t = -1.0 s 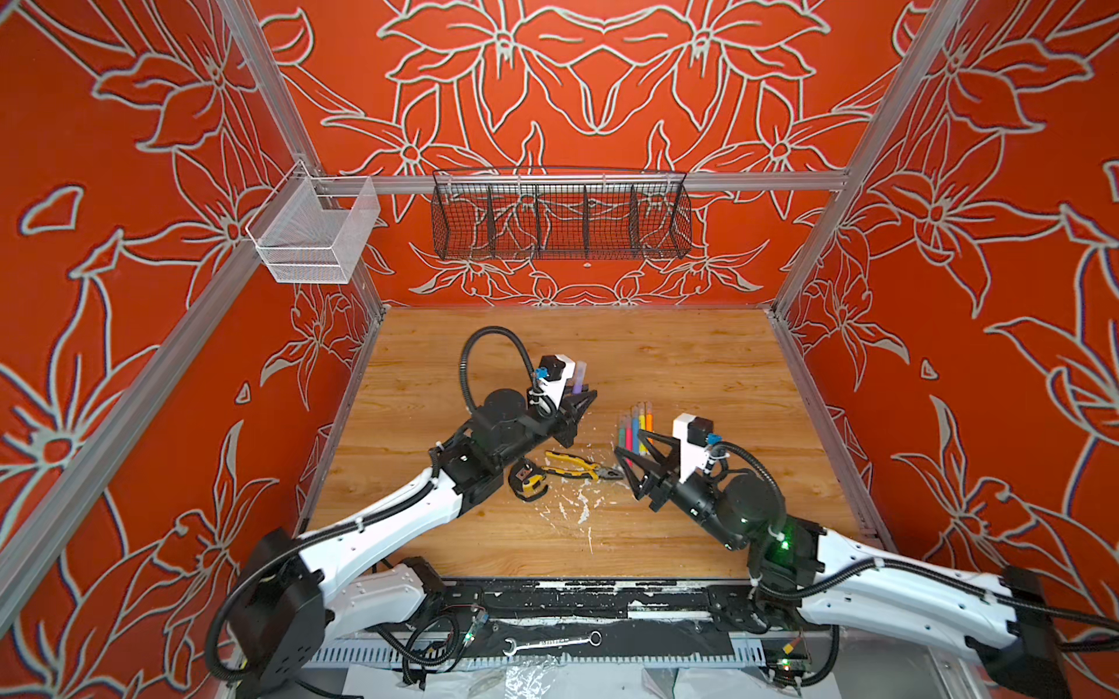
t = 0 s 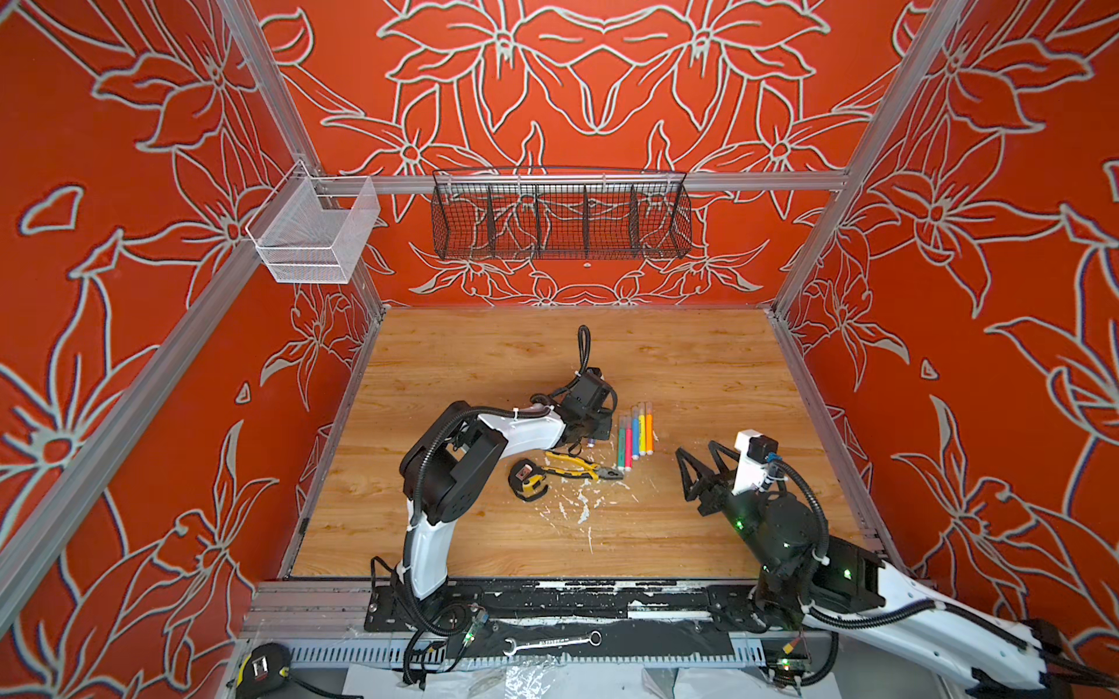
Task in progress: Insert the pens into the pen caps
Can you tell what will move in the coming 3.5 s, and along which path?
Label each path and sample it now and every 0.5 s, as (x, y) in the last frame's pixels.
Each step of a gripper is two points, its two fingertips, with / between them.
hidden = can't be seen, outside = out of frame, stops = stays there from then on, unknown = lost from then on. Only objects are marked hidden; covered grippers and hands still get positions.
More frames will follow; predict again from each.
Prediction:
robot's left gripper: (598, 420)/(603, 421) (583, 414)/(609, 419) (479, 401)/(527, 405) (394, 450)/(443, 434) (396, 452)/(439, 434) (423, 441)/(465, 434) (425, 414)/(467, 408) (426, 417)/(467, 411)
robot's right gripper: (678, 450)/(708, 443) (674, 439)/(715, 437) (653, 394)/(702, 395) (708, 400)/(755, 405) (721, 402)/(767, 407) (712, 403)/(758, 406) stops

